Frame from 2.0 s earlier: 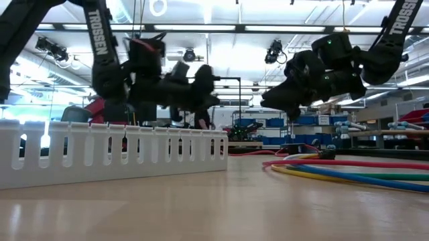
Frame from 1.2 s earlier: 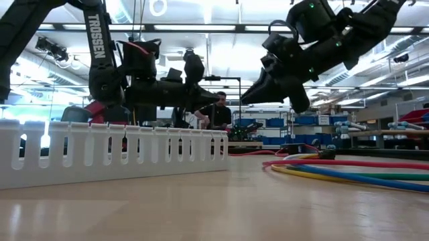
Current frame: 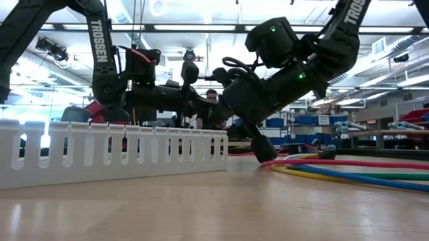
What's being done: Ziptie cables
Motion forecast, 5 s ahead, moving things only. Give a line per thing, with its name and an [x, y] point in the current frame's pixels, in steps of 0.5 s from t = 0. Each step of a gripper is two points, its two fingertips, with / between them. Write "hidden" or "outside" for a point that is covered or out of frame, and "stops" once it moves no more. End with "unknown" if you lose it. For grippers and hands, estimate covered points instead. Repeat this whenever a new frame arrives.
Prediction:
black cable: hidden hidden [209, 129] [210, 127] [211, 125] [212, 125] [216, 122] [217, 122] [219, 120] [221, 117] [220, 113]
robot's left gripper: [215, 104]/[215, 104] [215, 100]/[215, 100] [216, 98]/[216, 98] [216, 98]/[216, 98] [215, 98]/[215, 98] [215, 98]/[215, 98] [225, 87]/[225, 87] [225, 92]/[225, 91] [224, 92]/[224, 92] [219, 81]/[219, 81] [220, 81]/[220, 81]
robot's right gripper: [206, 146]/[201, 137] [211, 157]/[205, 147] [216, 145]/[212, 137] [210, 140]/[207, 134] [211, 138]/[207, 131] [207, 140]/[203, 133] [210, 145]/[206, 138] [214, 150]/[209, 144] [212, 150]/[212, 150] [206, 128]/[206, 128] [213, 108]/[213, 108]

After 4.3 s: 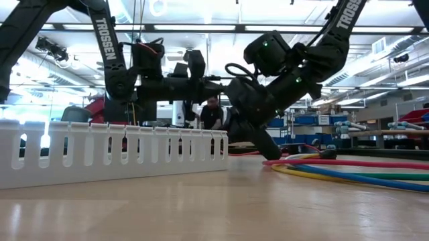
black cable: [221, 119] [220, 115] [220, 110] [219, 106] [220, 102] [220, 102] [221, 102] [222, 102] [224, 108] [225, 111] [226, 113]
robot's left gripper: [225, 88]/[225, 87] [219, 82]/[219, 82] [218, 84]/[218, 84] [214, 86]/[215, 86] [214, 86]/[214, 86] [214, 86]/[214, 86] [216, 89]/[216, 89] [218, 88]/[218, 88] [221, 98]/[221, 98] [226, 99]/[226, 99] [226, 102]/[226, 102]
robot's right gripper: [212, 148]/[212, 148] [209, 111]/[209, 111] [223, 107]/[223, 107] [223, 92]/[223, 92] [224, 92]/[224, 92] [225, 96]/[225, 96] [224, 92]/[224, 92] [226, 91]/[226, 91] [227, 91]/[227, 91] [227, 106]/[227, 106] [227, 96]/[227, 96]

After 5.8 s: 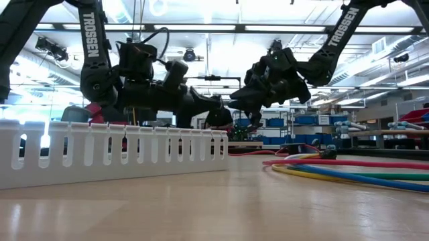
black cable: [222, 116] [207, 116] [197, 119] [193, 117] [191, 114] [191, 111] [194, 112] [197, 114] [201, 114] [205, 114] [210, 114]
robot's left gripper: [220, 104]/[220, 104] [216, 99]/[216, 99] [213, 111]/[213, 111] [211, 109]/[211, 109] [211, 99]/[211, 99] [211, 100]/[211, 100] [212, 98]/[212, 98] [213, 94]/[213, 94] [213, 103]/[213, 103] [215, 105]/[215, 105] [220, 100]/[220, 100]
robot's right gripper: [230, 95]/[228, 102] [219, 113]/[219, 114] [215, 119]/[216, 115] [211, 102]/[211, 98] [211, 102]/[211, 98] [210, 97]/[210, 93] [210, 97]/[210, 97] [220, 111]/[220, 111] [236, 115]/[236, 115] [225, 102]/[225, 104] [218, 91]/[217, 97]

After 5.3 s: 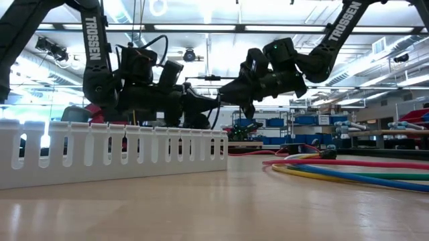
black cable: [212, 114] [213, 114] [213, 112] [212, 113] [211, 115] [216, 117] [218, 120] [216, 122] hidden hidden hidden
robot's left gripper: [220, 104]/[220, 104] [221, 104]/[221, 104] [220, 103]/[220, 103] [220, 102]/[220, 102] [220, 101]/[220, 101] [226, 104]/[226, 105] [227, 104]/[227, 104] [228, 109]/[228, 109] [226, 116]/[226, 116] [212, 140]/[212, 141] [212, 147]/[212, 147]
robot's right gripper: [217, 89]/[217, 95] [218, 88]/[218, 93] [219, 87]/[218, 92] [221, 89]/[220, 95] [220, 87]/[219, 92] [218, 87]/[217, 92] [219, 90]/[219, 90] [220, 96]/[220, 96] [223, 103]/[223, 106] [241, 120]/[243, 126] [242, 123]/[243, 129]

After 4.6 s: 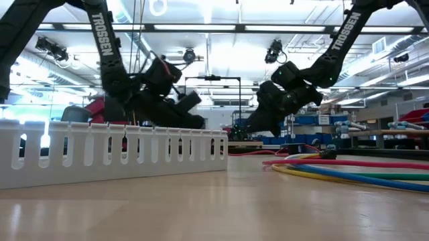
robot's left gripper: [211, 146]/[212, 146] [213, 144]/[214, 144] [207, 144]/[211, 145] [194, 118]/[198, 119] [176, 104]/[179, 101] [158, 118]/[162, 117] [153, 134]/[157, 132] [143, 148]/[141, 147] [137, 133]/[142, 128] [124, 143]/[127, 141] [132, 141]/[138, 136]
robot's right gripper: [243, 123]/[245, 129] [241, 123]/[242, 129] [242, 123]/[242, 129] [255, 129]/[254, 137] [247, 95]/[244, 103] [200, 103]/[198, 104] [159, 129]/[158, 128] [204, 130]/[202, 130] [244, 147]/[243, 147] [253, 135]/[252, 135] [252, 134]/[250, 134]

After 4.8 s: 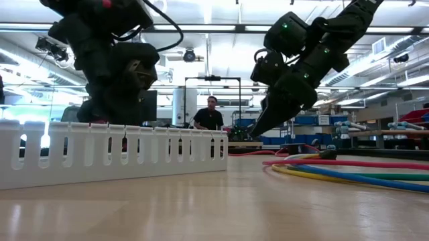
robot's left gripper: [136, 138]/[139, 135] [121, 148]/[128, 143] [105, 151]/[113, 145] [99, 169]/[107, 167] [119, 159]/[119, 159] [146, 137]/[146, 137] [161, 123]/[161, 123] [158, 129]/[158, 129] [166, 137]/[166, 137] [170, 135]/[170, 135] [177, 130]/[177, 130]
robot's right gripper: [252, 133]/[250, 134] [252, 134]/[251, 134] [252, 134]/[251, 135] [252, 133]/[250, 134] [243, 124]/[242, 125] [214, 81]/[213, 80] [214, 106]/[211, 104] [185, 131]/[182, 127] [188, 129]/[185, 125] [194, 134]/[193, 132] [200, 138]/[200, 138]

